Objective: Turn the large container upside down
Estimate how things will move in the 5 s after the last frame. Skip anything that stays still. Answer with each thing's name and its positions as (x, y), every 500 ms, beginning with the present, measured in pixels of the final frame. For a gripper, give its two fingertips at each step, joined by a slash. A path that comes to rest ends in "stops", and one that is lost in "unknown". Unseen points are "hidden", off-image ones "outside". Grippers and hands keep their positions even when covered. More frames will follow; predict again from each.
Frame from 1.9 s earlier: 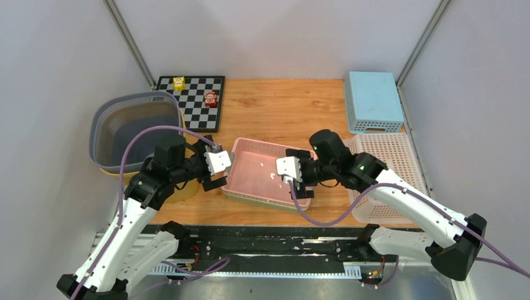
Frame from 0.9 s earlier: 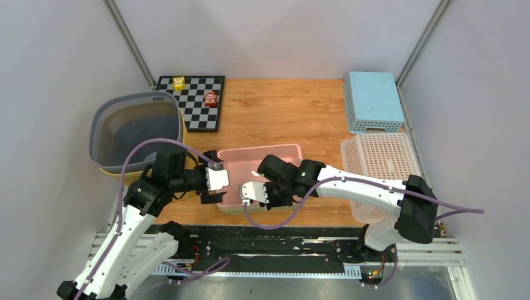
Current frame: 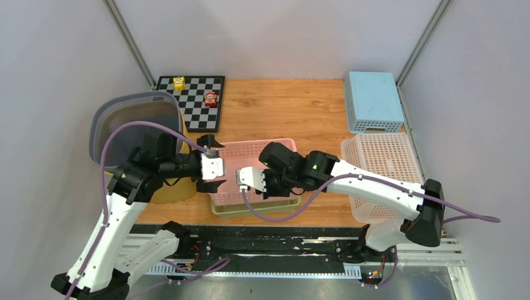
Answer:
pink perforated basket: (254, 172) (259, 139) (256, 145) (257, 141) (260, 142) (260, 153) (266, 162) (267, 164) (268, 162) (272, 165) (275, 158)
robot's left gripper: (225, 148)/(227, 179) (231, 155)/(227, 189) (234, 146)/(232, 177) (238, 163)/(237, 168) (238, 167)/(238, 167) (236, 175)/(236, 175) (239, 178)/(239, 178) (240, 178)/(239, 178) (240, 175)/(240, 176) (244, 163)/(239, 177) (247, 146)/(241, 177)
robot's right gripper: (268, 191)/(268, 191) (270, 167)/(270, 166) (269, 169)/(269, 169) (268, 168)/(268, 168) (272, 174)/(272, 155) (308, 175)/(303, 150) (320, 181)/(313, 164) (312, 176)/(308, 163) (308, 169)/(307, 163) (307, 166)/(306, 163) (306, 158)/(306, 155)

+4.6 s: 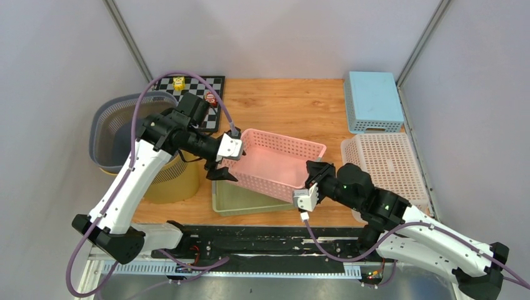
pink perforated basket: (273, 166) (275, 155) (273, 140) (276, 113) (289, 103) (299, 103) (299, 102) (297, 104) (294, 108) (292, 110) (291, 114)
robot's left gripper: (246, 156)/(239, 180) (246, 142)/(241, 173) (239, 128)/(243, 159) (234, 124)/(242, 153) (231, 131)/(239, 160) (228, 144)/(236, 171) (228, 150)/(235, 177) stops
robot's right gripper: (307, 165)/(306, 162) (305, 156)/(306, 153) (305, 137)/(306, 134) (311, 118)/(313, 115) (316, 111)/(318, 110) (319, 111)/(322, 111) (320, 115)/(322, 115) (316, 120)/(318, 121) (313, 128)/(316, 131) (312, 129)/(317, 133) (314, 131)/(318, 136)

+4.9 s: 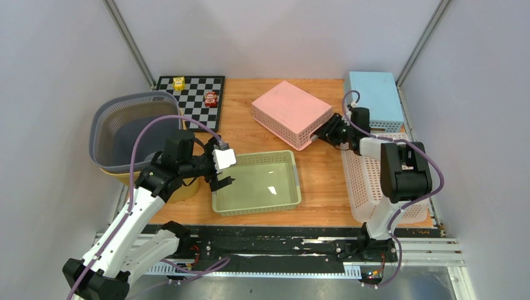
robot's right gripper: (314, 131)/(318, 136) (315, 127)/(319, 131) (319, 103)/(326, 105) (311, 96)/(321, 97) (308, 102)/(317, 103) (313, 113)/(315, 113) (318, 121)/(323, 122) (280, 104)/(291, 96) (261, 118)/(272, 108) (259, 119)/(274, 106) (263, 109)/(280, 96)

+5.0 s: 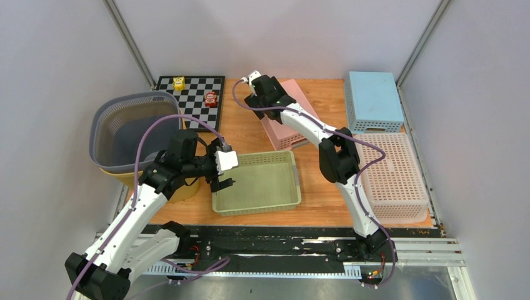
pink perforated basket: (290, 114) (298, 112) (305, 109) (306, 109) (306, 109) (306, 109) (306, 109) (307, 108) (313, 105) stops
robot's right gripper: (263, 109)/(281, 96) (272, 105)/(290, 93) (283, 97)/(301, 87) (293, 107)/(306, 85) (307, 143)/(311, 121) (306, 137)/(307, 116) (306, 136)/(306, 116) (308, 133)/(308, 115) (316, 130)/(317, 112) stops

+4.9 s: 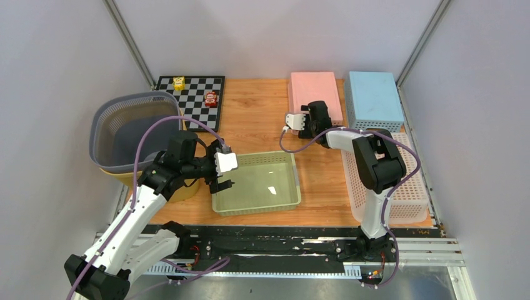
robot's left gripper: (230, 155)/(235, 182) (230, 155)/(235, 182) (230, 156)/(235, 183) (230, 156)/(234, 183) (230, 156)/(234, 183) (229, 156)/(234, 183) (230, 157)/(234, 184) (229, 158)/(234, 185) (230, 158)/(234, 185) (230, 158)/(234, 185) (226, 145)/(230, 175)
robot's right gripper: (317, 127)/(319, 109) (317, 127)/(321, 109) (318, 127)/(322, 109) (317, 128)/(322, 109) (318, 127)/(323, 106) (315, 144)/(316, 119) (321, 184)/(309, 165) (304, 184)/(291, 173) (294, 183)/(291, 180) (295, 181)/(293, 179) (293, 188)/(291, 185)

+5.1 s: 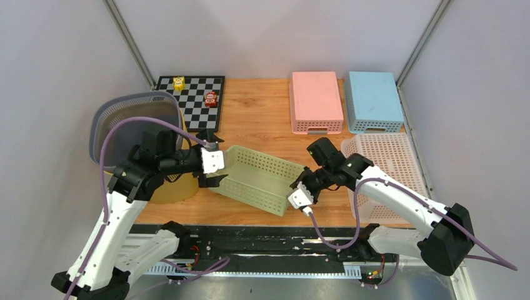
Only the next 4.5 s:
green perforated basket: (258, 179) (261, 167) (264, 157) (263, 155) (256, 160) (259, 162) (262, 163) (264, 165) (265, 167) (267, 169)
robot's left gripper: (225, 142)/(229, 174) (225, 140)/(230, 172) (227, 139)/(233, 171) (228, 139)/(234, 170) (228, 139)/(235, 170) (229, 140)/(235, 171) (228, 140)/(234, 171) (228, 142)/(233, 173) (226, 140)/(232, 171) (208, 121)/(225, 146)
robot's right gripper: (293, 190)/(290, 187) (294, 186)/(293, 182) (289, 180)/(288, 178) (287, 173)/(286, 171) (284, 185)/(282, 183) (299, 185)/(298, 183) (293, 195)/(292, 193) (301, 197)/(296, 191) (290, 204)/(282, 186) (269, 202)/(268, 189)

